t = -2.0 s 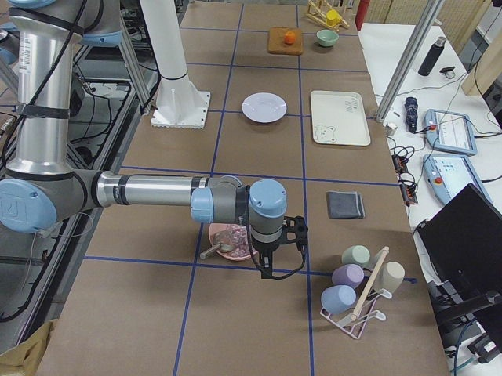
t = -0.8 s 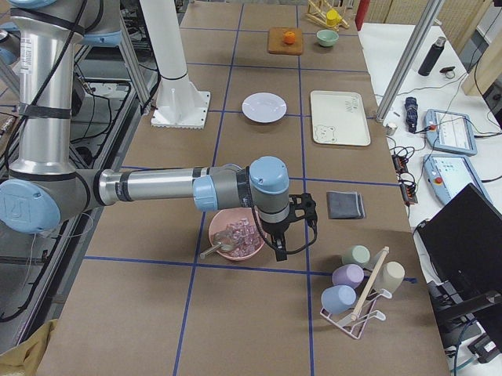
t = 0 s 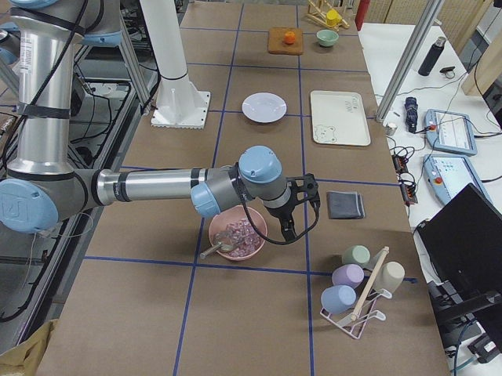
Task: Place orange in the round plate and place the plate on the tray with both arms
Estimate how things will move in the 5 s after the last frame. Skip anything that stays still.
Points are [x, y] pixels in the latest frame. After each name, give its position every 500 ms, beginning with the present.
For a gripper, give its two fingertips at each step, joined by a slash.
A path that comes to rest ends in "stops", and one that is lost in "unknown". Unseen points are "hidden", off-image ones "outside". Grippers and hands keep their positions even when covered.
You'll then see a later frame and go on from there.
orange: [289, 38] [289, 38] [289, 38] [289, 38] [289, 38] [291, 39] [295, 50] [282, 77] [273, 95] [268, 99] [264, 103]
robot's left gripper: outside [296, 3]/[291, 10] [291, 23]/[287, 30] [289, 31]/[285, 38] [291, 35]/[287, 41] [292, 36]/[289, 41] [297, 48]/[295, 53] [286, 78]/[285, 83] [273, 92]/[272, 97] [269, 95]/[268, 101] [263, 102]/[262, 109]
robot's right gripper: [287, 210]/[293, 237] [293, 202]/[294, 227] [293, 202]/[294, 226] [292, 203]/[293, 227] [292, 203]/[293, 228] [292, 203]/[293, 228] [292, 202]/[293, 226] [292, 200]/[293, 224] [292, 195]/[294, 219] [293, 193]/[294, 216] [294, 173]/[293, 196]

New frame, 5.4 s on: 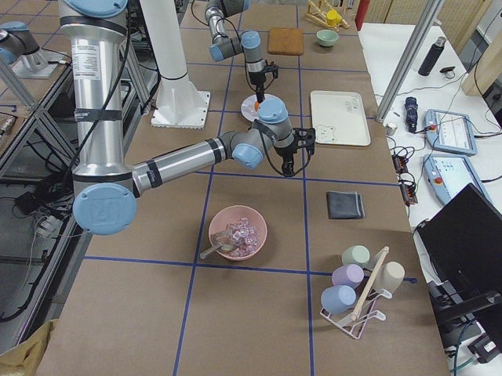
orange: [260, 107] hidden hidden hidden [265, 111] [265, 111] [265, 111] [266, 110] [267, 110] [269, 107] [272, 105]
robot's left gripper: [262, 103]/[262, 110] [271, 90]/[269, 98] [301, 41]/[295, 49] outside/[303, 3] outside outside stops
robot's right gripper: [294, 154]/[293, 175] [290, 132]/[286, 151] [276, 117]/[269, 135] [262, 108]/[254, 124] [257, 106]/[248, 120] [253, 110]/[246, 122] [253, 113]/[248, 121] [253, 115]/[250, 121] [253, 115]/[250, 121] [254, 115]/[251, 119] [258, 112]/[256, 115]

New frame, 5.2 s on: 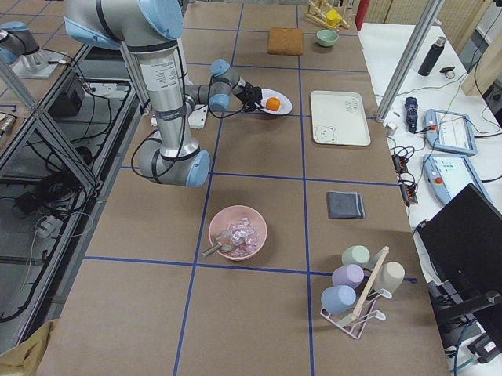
orange: [273, 103] [280, 102] [286, 99] [295, 95] [316, 98] [337, 100] [344, 101] [350, 102] [345, 103] [337, 105] [334, 106]
round white plate: [271, 102] [277, 103] [283, 102] [291, 98] [312, 101] [333, 103] [340, 104] [346, 105] [344, 107] stops
robot's right gripper: [263, 109]/[261, 111] [272, 104]/[271, 104] [279, 101]/[278, 102] [285, 96]/[284, 97] [302, 98]/[302, 99] [329, 99]/[328, 100] [345, 98]/[345, 99] [344, 100]/[343, 100] [341, 98]/[337, 102] [340, 92]/[328, 107] [342, 109]/[334, 124]

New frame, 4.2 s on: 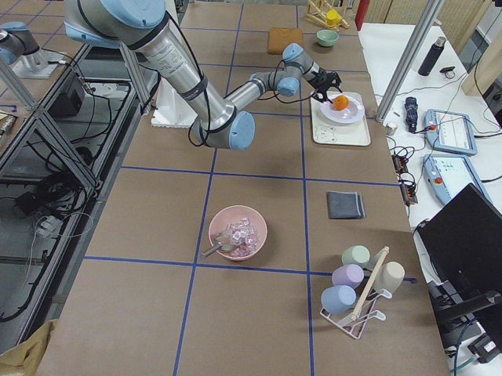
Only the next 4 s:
robot's right gripper: [341, 94]/[332, 103] [340, 98]/[328, 112] [344, 122]/[339, 138] [338, 173]/[342, 193] [305, 237]/[314, 263] [277, 262]/[284, 292] [268, 268]/[274, 299] [263, 272]/[268, 302] [261, 274]/[266, 304]

